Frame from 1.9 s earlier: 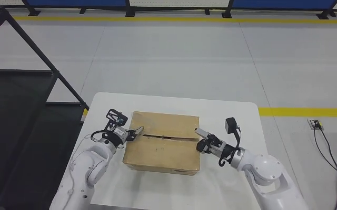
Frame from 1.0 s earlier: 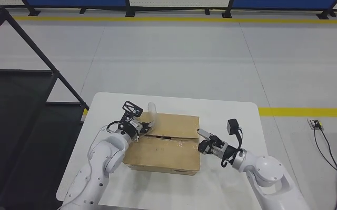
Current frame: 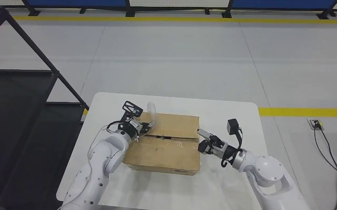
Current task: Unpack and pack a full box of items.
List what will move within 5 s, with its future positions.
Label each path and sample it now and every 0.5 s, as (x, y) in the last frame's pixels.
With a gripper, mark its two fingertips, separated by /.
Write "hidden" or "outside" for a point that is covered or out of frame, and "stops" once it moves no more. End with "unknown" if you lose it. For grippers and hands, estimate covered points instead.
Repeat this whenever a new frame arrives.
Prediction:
brown cardboard box: (163, 143) (163, 143) (153, 139) (141, 133) (142, 133) (143, 134) (146, 135) (154, 138) stops
clear tape strip: (148, 122) (148, 122) (146, 121) (142, 120) (142, 119) (143, 119) (144, 119) (149, 125) stops
robot's left gripper: (131, 107)/(157, 122) (131, 107)/(157, 122) (127, 107)/(155, 121) (126, 108)/(155, 122) (88, 102)/(123, 110) (69, 118)/(100, 120) (86, 113)/(114, 122) (97, 116)/(123, 132) (96, 119)/(123, 135) (86, 118)/(116, 130) (84, 121)/(114, 131)
robot's right gripper: (198, 129)/(200, 145) (198, 129)/(200, 145) (187, 135)/(189, 153) (187, 128)/(187, 142) (197, 123)/(193, 137) (206, 126)/(200, 136) (208, 126)/(202, 137) (203, 120)/(199, 133) (202, 116)/(198, 131) (177, 101)/(184, 114) (175, 94)/(190, 105)

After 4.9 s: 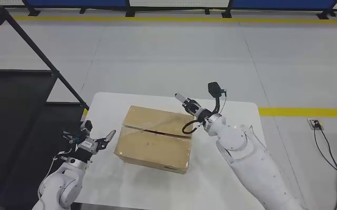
brown cardboard box: (155, 139) (155, 139) (155, 139) (156, 139) (157, 139) (158, 140) (162, 141) (167, 142) (171, 143) (174, 144) (175, 144)
clear tape strip: (150, 125) (150, 125) (150, 125) (152, 125) (154, 125) (155, 125) (157, 127) (159, 131) (162, 134) (165, 136) (167, 137)
robot's left gripper: (86, 121)/(116, 132) (84, 123)/(114, 128) (93, 121)/(123, 129) (96, 120)/(125, 128) (99, 118)/(128, 128) (101, 119)/(129, 129) (105, 119)/(133, 131) (111, 121)/(138, 135) (116, 122)/(142, 140) (114, 122)/(140, 139) (114, 115)/(143, 133)
robot's right gripper: (175, 94)/(190, 105) (177, 103)/(192, 103) (179, 112)/(192, 106) (184, 112)/(195, 105) (180, 126)/(189, 106) (179, 115)/(181, 110) (178, 115)/(178, 115) (177, 120)/(177, 120) (178, 127)/(178, 127) (177, 131)/(177, 131) (184, 135)/(184, 135)

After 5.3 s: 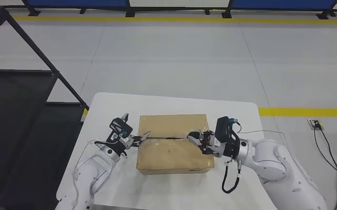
robot's left gripper: (125, 113)/(152, 133) (128, 111)/(155, 131) (129, 109)/(156, 128) (129, 112)/(156, 134) (135, 113)/(160, 137) (134, 112)/(159, 137) (133, 116)/(158, 142) (133, 117)/(157, 142) (135, 114)/(158, 139) (138, 114)/(160, 139) (140, 113)/(161, 138)
robot's right gripper: (186, 136)/(186, 136) (187, 135)/(188, 134) (189, 135)/(189, 134) (191, 131)/(191, 131) (193, 133)/(193, 133) (193, 136)/(194, 136) (194, 136)/(194, 136) (194, 136)/(194, 136) (196, 139)/(196, 139) (196, 138)/(197, 137) (194, 136)/(199, 131)

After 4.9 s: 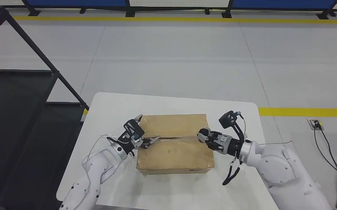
robot's left gripper: (139, 113)/(161, 138) (141, 113)/(162, 138) (142, 113)/(164, 138) (143, 113)/(165, 138) (143, 112)/(165, 138) (122, 106)/(149, 125) (107, 112)/(136, 128) (104, 116)/(133, 131) stops
robot's right gripper: (195, 135)/(197, 133) (196, 133)/(205, 126) (187, 146)/(200, 122) (183, 129)/(184, 128) (186, 129)/(186, 129) (178, 129)/(178, 129) (164, 132)/(164, 132) (155, 133)/(156, 133) (149, 137)/(150, 137) (142, 139)/(142, 139) (143, 138)/(143, 139)

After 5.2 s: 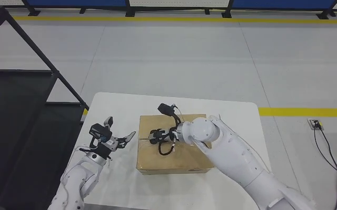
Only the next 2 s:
robot's right gripper: (148, 137)/(148, 137) (165, 135)/(165, 135) (178, 131)/(178, 131) (187, 129)/(187, 129) (196, 127)/(197, 127)

